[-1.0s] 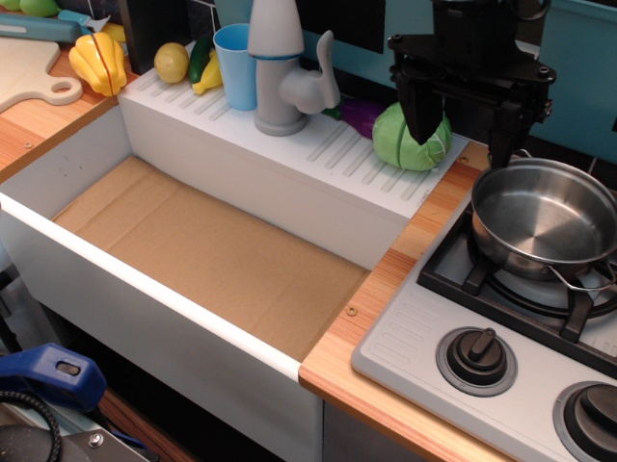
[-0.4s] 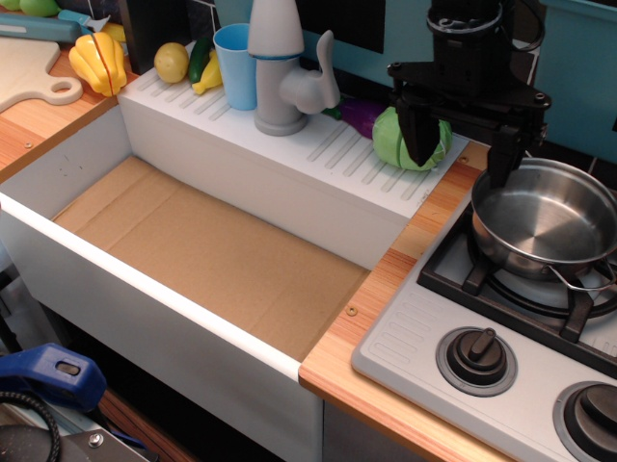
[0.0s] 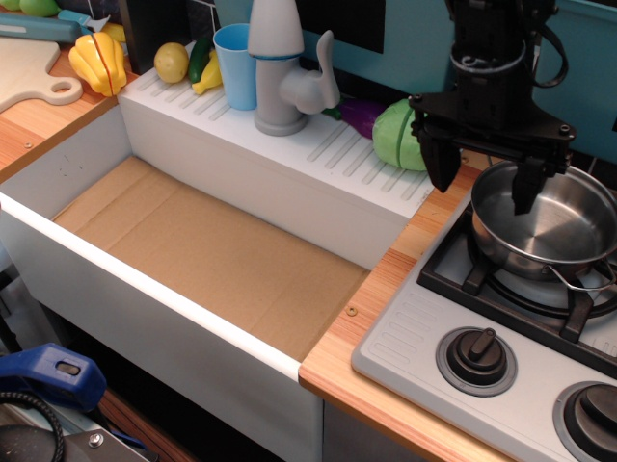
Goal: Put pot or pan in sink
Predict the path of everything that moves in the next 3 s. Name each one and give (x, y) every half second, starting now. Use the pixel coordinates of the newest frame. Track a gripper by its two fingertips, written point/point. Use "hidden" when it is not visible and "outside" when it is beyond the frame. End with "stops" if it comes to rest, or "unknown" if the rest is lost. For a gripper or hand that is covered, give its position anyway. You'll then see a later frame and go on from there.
steel pot: (546, 219) (540, 223) (531, 229) (469, 223) (359, 222) (281, 212) (279, 237)
black robot gripper: (443, 192)/(521, 214) (444, 209)/(498, 223) (449, 226)/(463, 228) (388, 210)/(403, 214) (282, 199)/(298, 209) (212, 189)/(224, 198) (217, 214)/(228, 221)

